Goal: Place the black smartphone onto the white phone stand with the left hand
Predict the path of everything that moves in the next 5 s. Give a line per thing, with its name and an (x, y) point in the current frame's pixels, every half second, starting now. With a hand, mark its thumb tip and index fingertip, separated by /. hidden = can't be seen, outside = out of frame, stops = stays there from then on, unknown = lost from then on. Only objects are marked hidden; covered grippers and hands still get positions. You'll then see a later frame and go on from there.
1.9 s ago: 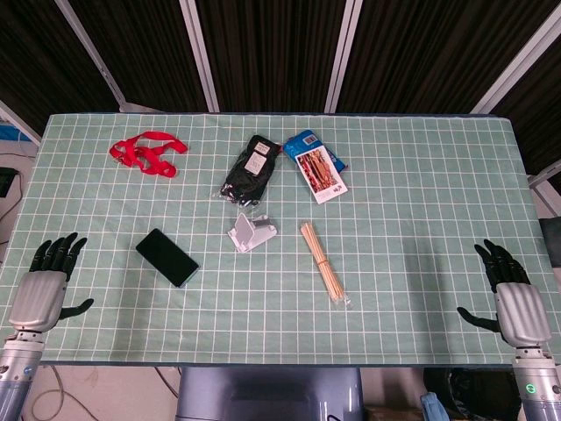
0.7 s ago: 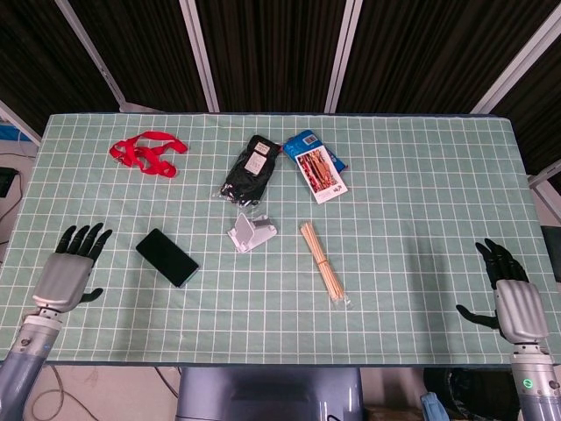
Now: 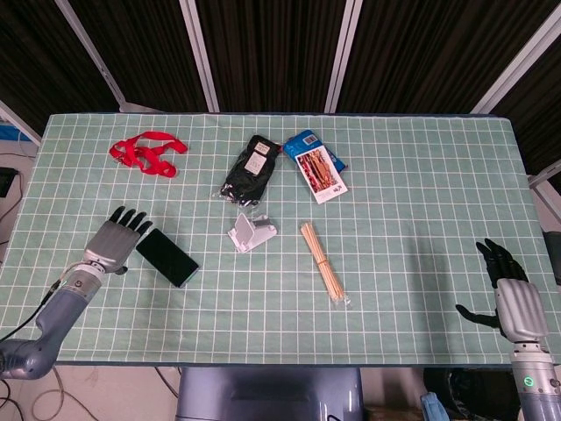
black smartphone: (167, 258) (167, 258) (167, 258) (167, 258) (167, 258) (170, 258) (177, 249) (194, 237) (223, 229) (231, 223) (236, 222)
left robot hand: (126, 268)/(152, 223) (142, 274)/(168, 232) (156, 277)/(183, 238) (160, 277)/(185, 242) (161, 277)/(184, 243) (163, 276)/(185, 244) (172, 266)/(191, 233) (195, 254)/(204, 219) (228, 246)/(225, 212) (239, 239)/(234, 209) (243, 237)/(238, 211)

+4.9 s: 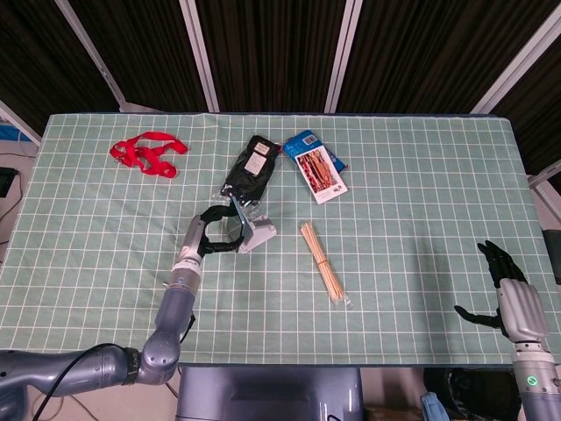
left robot hand: (243, 237)/(238, 211) (245, 236)/(240, 211) (246, 236)/(242, 212) (248, 237)/(243, 213) (249, 239)/(245, 214) (249, 240)/(244, 214) (249, 240)/(244, 213) (246, 237)/(243, 211) (245, 239)/(236, 206) (244, 246)/(227, 204) (198, 256)/(181, 206)

